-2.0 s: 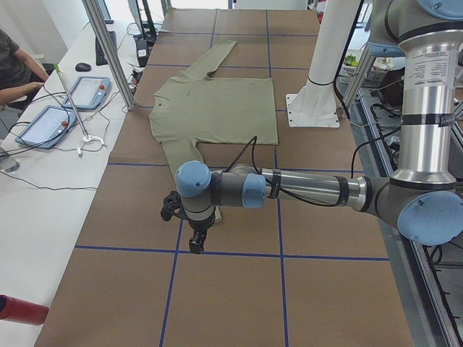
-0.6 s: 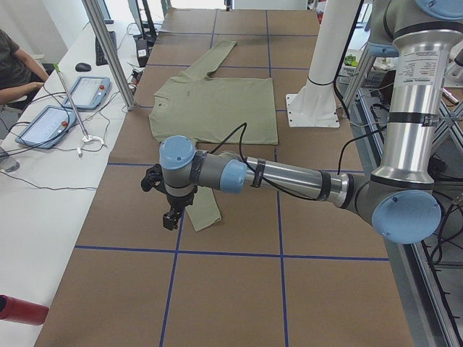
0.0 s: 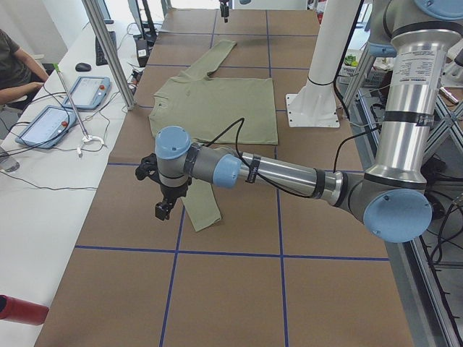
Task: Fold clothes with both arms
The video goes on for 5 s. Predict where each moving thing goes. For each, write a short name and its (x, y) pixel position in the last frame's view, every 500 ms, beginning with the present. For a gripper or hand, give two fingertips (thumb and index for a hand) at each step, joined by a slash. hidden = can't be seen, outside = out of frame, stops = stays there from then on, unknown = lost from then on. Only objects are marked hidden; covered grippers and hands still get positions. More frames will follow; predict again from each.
robot's right gripper: (227, 24)/(224, 19) (227, 32)/(224, 26) (227, 39)/(224, 33) (228, 40)/(226, 34) (230, 43)/(227, 37) (231, 44)/(228, 38) (231, 44)/(229, 39) (231, 44)/(230, 42) (230, 43)/(229, 42) (228, 39)/(228, 38) (218, 36)/(218, 36)

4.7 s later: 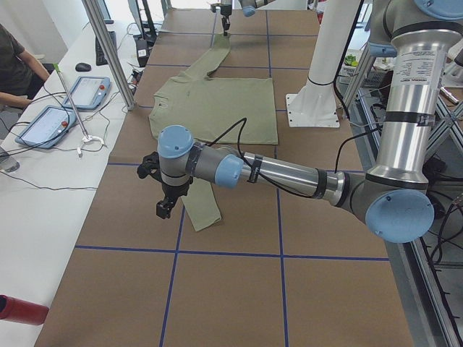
robot's right gripper: (226, 37)/(226, 37) (213, 39)/(213, 39) (202, 51)/(202, 51) (195, 67)/(195, 66) (202, 87)/(202, 86) (201, 97)/(201, 96) (194, 103)/(194, 103) (196, 110)/(196, 110) (197, 115)/(197, 114) (197, 120)/(194, 113) (199, 120)/(196, 111)

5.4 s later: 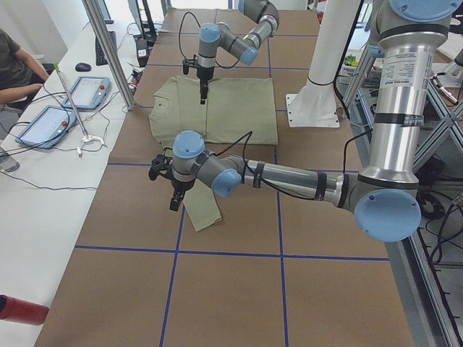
robot's left gripper: (175, 208)/(184, 188) (191, 213)/(194, 192) (201, 227)/(199, 207) (208, 229)/(204, 210) (208, 232)/(205, 213) (208, 234)/(205, 215) (208, 233)/(205, 216) (208, 233)/(205, 216) (209, 233)/(206, 217) (208, 230)/(206, 219) (207, 224)/(206, 220)
robot's right gripper: (203, 104)/(202, 95) (207, 72)/(208, 64) (210, 47)/(210, 39) (213, 40)/(212, 32) stops

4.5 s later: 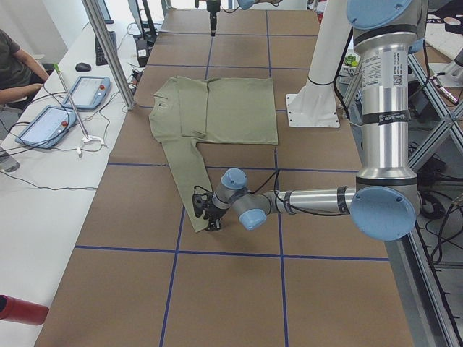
olive long-sleeve shirt: (208, 124) (208, 123) (209, 122) (209, 122) (210, 117) (212, 112) stops
black computer mouse: (83, 67) (83, 67) (83, 67) (83, 67) (83, 67) (83, 67) (79, 67) (73, 65) stops
hand on the right: outside outside outside outside outside (80, 62)/(88, 66) (77, 62)/(84, 65) (73, 60)/(79, 64) stops
robot's left gripper: (208, 230)/(206, 219) (207, 223)/(206, 220) (207, 215)/(207, 214) (209, 186)/(209, 185) (200, 132)/(200, 131) (191, 85)/(191, 84) (189, 54)/(189, 53) (200, 62)/(199, 62) (215, 68)/(214, 66) (223, 77)/(219, 67) (218, 87)/(216, 74)
robot's right gripper: (214, 37)/(213, 30) (214, 37)/(213, 29) (214, 37)/(213, 29) (215, 36)/(215, 29) (220, 32)/(219, 25) (223, 27)/(222, 20) (225, 24)/(224, 17) (223, 25)/(223, 18) (222, 26)/(221, 19) (220, 27)/(219, 20) (220, 32)/(220, 26)

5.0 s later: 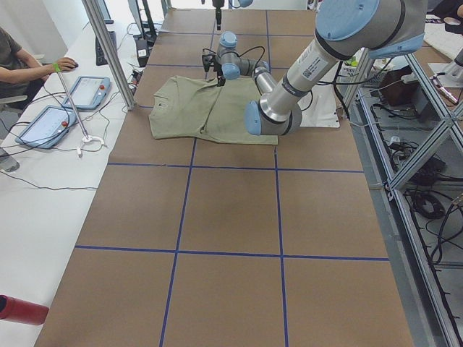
robot's left gripper: (219, 87)/(216, 73) (219, 104)/(218, 90) (225, 119)/(227, 104) (230, 125)/(233, 110) (231, 121)/(234, 106) (231, 121)/(234, 106) (231, 121)/(234, 106) (231, 121)/(234, 106) (232, 121)/(234, 106) (248, 128)/(248, 114) (271, 138)/(267, 124)
robot's right gripper: (220, 31)/(220, 25) (225, 44)/(226, 38) (241, 60)/(241, 53) (261, 76)/(262, 69) (268, 83)/(269, 75) (269, 84)/(270, 77) (269, 85)/(270, 78) (270, 84)/(270, 81) (270, 82)/(270, 81) (270, 79)/(270, 78) (268, 77)/(268, 76)

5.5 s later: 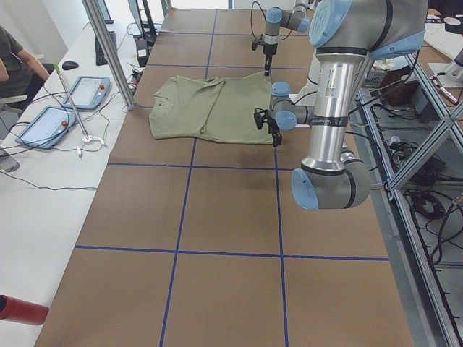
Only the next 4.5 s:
olive long-sleeve shirt: (215, 109) (215, 109) (215, 109) (215, 109) (215, 109) (216, 108) (220, 106) (223, 104) (225, 105) (227, 106)
robot's left gripper: (275, 146)/(270, 134) (275, 147)/(271, 136) (278, 146)/(274, 136) (277, 145)/(274, 138) (276, 143)/(275, 140) (275, 139)/(275, 139) (278, 132)/(278, 132) (292, 120)/(292, 120) (307, 110)/(307, 110) (284, 109)/(284, 109)
robot's right gripper: (267, 76)/(267, 76) (267, 76)/(267, 76) (266, 75)/(267, 75) (266, 74)/(266, 74) (266, 74)/(266, 74) (266, 74)/(266, 74) (267, 70)/(268, 70) (281, 63)/(281, 63) (289, 53)/(289, 53) (268, 52)/(268, 52)

